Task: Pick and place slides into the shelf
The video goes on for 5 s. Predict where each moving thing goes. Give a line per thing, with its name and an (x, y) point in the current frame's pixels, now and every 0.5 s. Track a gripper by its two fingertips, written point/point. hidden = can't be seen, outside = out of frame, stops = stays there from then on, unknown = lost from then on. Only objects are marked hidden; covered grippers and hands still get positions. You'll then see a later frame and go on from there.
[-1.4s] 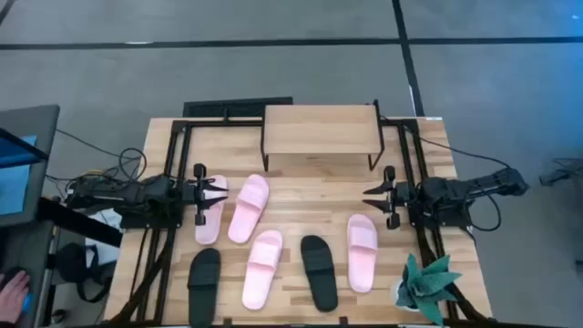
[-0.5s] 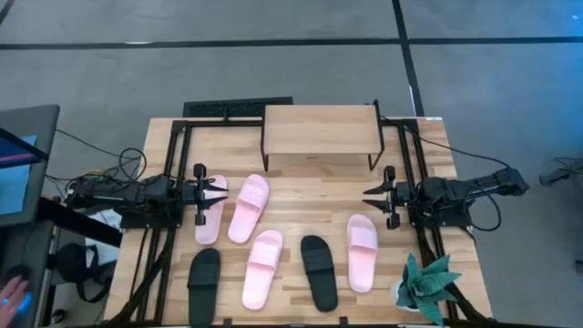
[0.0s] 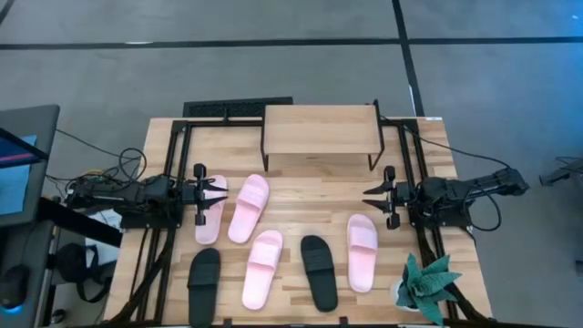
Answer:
robot's left gripper: (229, 191)/(229, 197) (229, 191)/(229, 197) (229, 191)/(229, 197) (229, 191)/(230, 197) (229, 186)/(228, 189) (221, 166)/(220, 168) (220, 166)/(219, 166) (222, 188)/(219, 191) (218, 200)/(219, 205) (201, 202)/(201, 208) (207, 201)/(207, 206)
robot's right gripper: (362, 200)/(362, 194) (362, 200)/(362, 194) (362, 200)/(362, 194) (362, 200)/(362, 194) (362, 194)/(362, 188) (368, 182)/(366, 181) (387, 164)/(383, 163) (379, 178)/(374, 172) (358, 183)/(357, 175) (351, 188)/(351, 179) (347, 194)/(348, 180)

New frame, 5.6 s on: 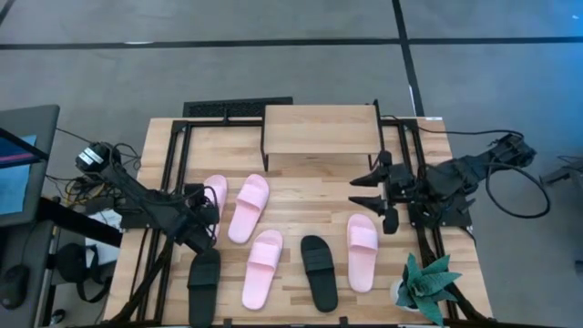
pale pink slide: (210, 210) (210, 210) (210, 210) (210, 209) (210, 209) (218, 208) (230, 202) (246, 189) (273, 168) (301, 146) (313, 129)
robot's left gripper: (208, 200)/(209, 209) (203, 194)/(206, 202) (210, 193)/(213, 202) (209, 194)/(213, 202) (208, 194)/(209, 196) (213, 191)/(213, 192) (224, 184)/(224, 184) (244, 172)/(244, 172) (268, 143)/(268, 143) (302, 124)/(302, 124) (309, 110)/(309, 110)

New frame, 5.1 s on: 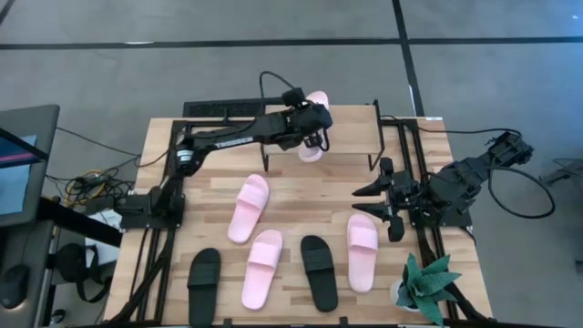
pale pink slide: (313, 127) (305, 117) (307, 117) (306, 119) stops
robot's left gripper: (309, 109)/(309, 109) (302, 99)/(302, 99) (303, 100)/(303, 100) (305, 105)/(305, 105) (304, 105)/(304, 105) (305, 104)/(306, 108) stops

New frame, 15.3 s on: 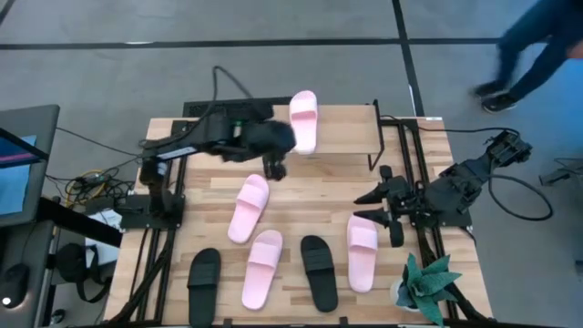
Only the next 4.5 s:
robot's left gripper: (283, 134)/(285, 144) (261, 171)/(262, 183) (224, 177)/(227, 188) (206, 178)/(208, 188) (201, 183)/(202, 194) stops
robot's right gripper: (354, 213)/(353, 203) (333, 213)/(333, 204) (298, 209)/(300, 200) (260, 210)/(262, 202) (247, 219)/(249, 211) (249, 210)/(252, 203) (251, 209)/(253, 202) (252, 205)/(254, 198) (253, 202)/(256, 195) (256, 197)/(257, 194)

